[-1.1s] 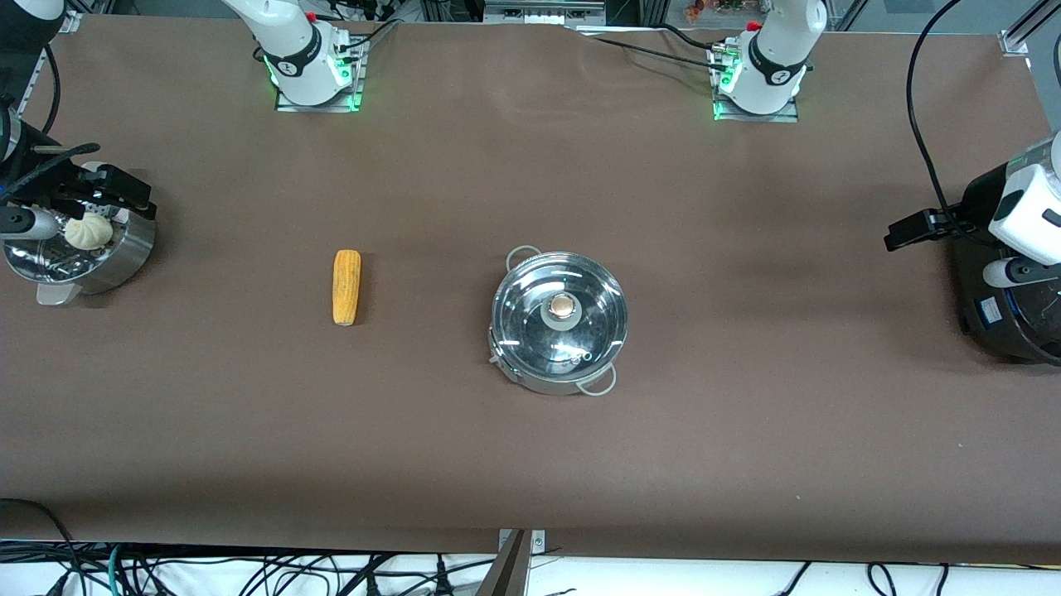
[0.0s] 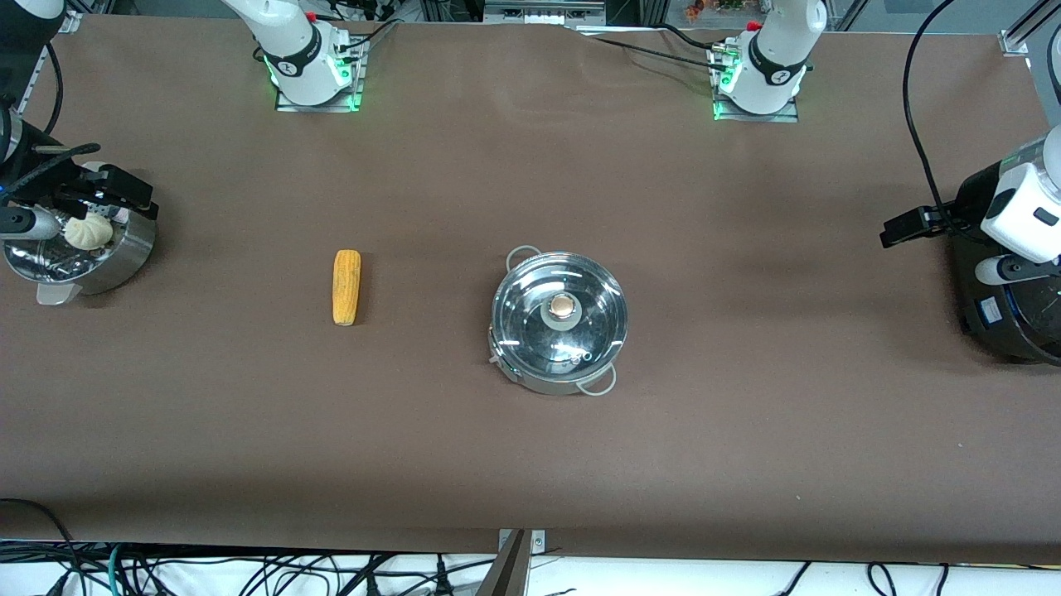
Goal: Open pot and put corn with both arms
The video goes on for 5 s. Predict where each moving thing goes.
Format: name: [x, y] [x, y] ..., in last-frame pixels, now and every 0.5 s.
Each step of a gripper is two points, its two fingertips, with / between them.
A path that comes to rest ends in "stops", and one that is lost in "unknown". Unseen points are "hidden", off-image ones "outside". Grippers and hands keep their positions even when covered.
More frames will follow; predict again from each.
yellow corn cob: [347, 286] [347, 286] [347, 286] [347, 286] [347, 286] [347, 286] [347, 286] [344, 288] [330, 289] [293, 263] [301, 243]
robot's left gripper: [884, 240]/[945, 230] [843, 233]/[905, 228] [707, 249]/[765, 239] [581, 306]/[629, 287] [553, 316]/[599, 295] [542, 319]/[587, 298] [544, 317]/[579, 301] stops
robot's right gripper: [89, 214]/[154, 214] [90, 214]/[154, 214] [92, 214]/[156, 214] [157, 235]/[217, 231] [269, 274]/[321, 278] [301, 287]/[345, 291] [318, 277]/[358, 281] [333, 279]/[353, 281] [328, 282]/[346, 283] [281, 249]/[301, 251] [287, 234]/[307, 234]

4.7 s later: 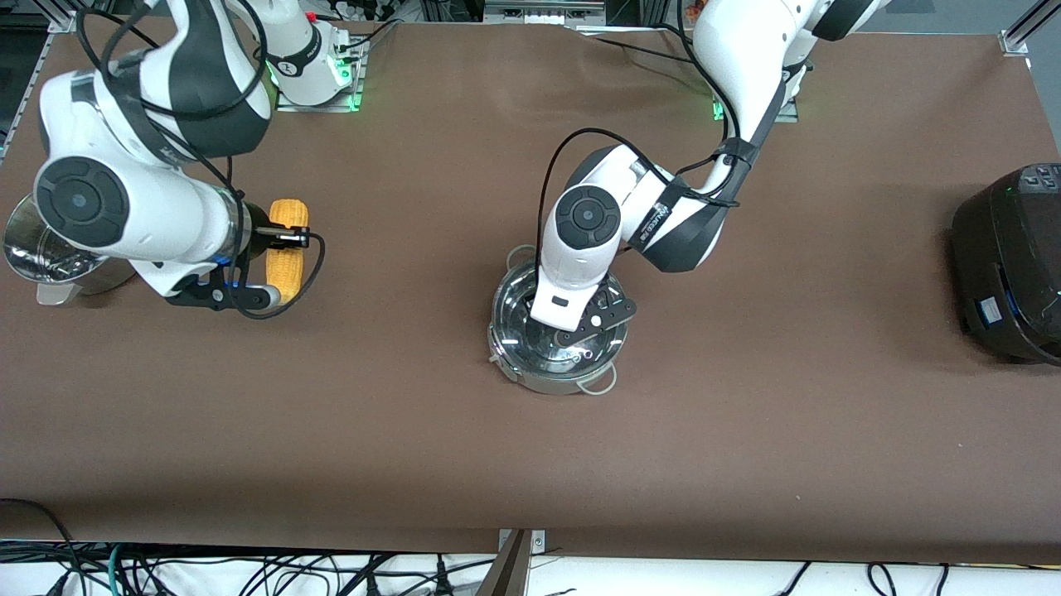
yellow corn cob: [285, 252] [308, 240] [338, 230] [440, 250] [508, 273] [556, 294] [555, 309] stops
glass pot lid with knob: [560, 315] [566, 313] [593, 313] [706, 305] [751, 304] [779, 304] stops
robot's left gripper: [547, 312]/[572, 301] [550, 309]/[574, 298] [574, 305]/[600, 292] [694, 300]/[723, 292] [794, 301]/[821, 297] [775, 298]/[799, 295] [772, 305]/[795, 301] [792, 303]/[838, 295] [871, 235]/[933, 226] [893, 219]/[959, 210] [889, 220]/[955, 211]
robot's right gripper: [279, 240]/[299, 241] [301, 227]/[320, 228] [327, 217]/[347, 219] [435, 233]/[453, 237] [525, 268]/[541, 274] [555, 284]/[570, 289] [544, 295]/[566, 302] [507, 281]/[556, 294] [393, 270]/[448, 284] [260, 253]/[323, 262] [168, 232]/[230, 236]

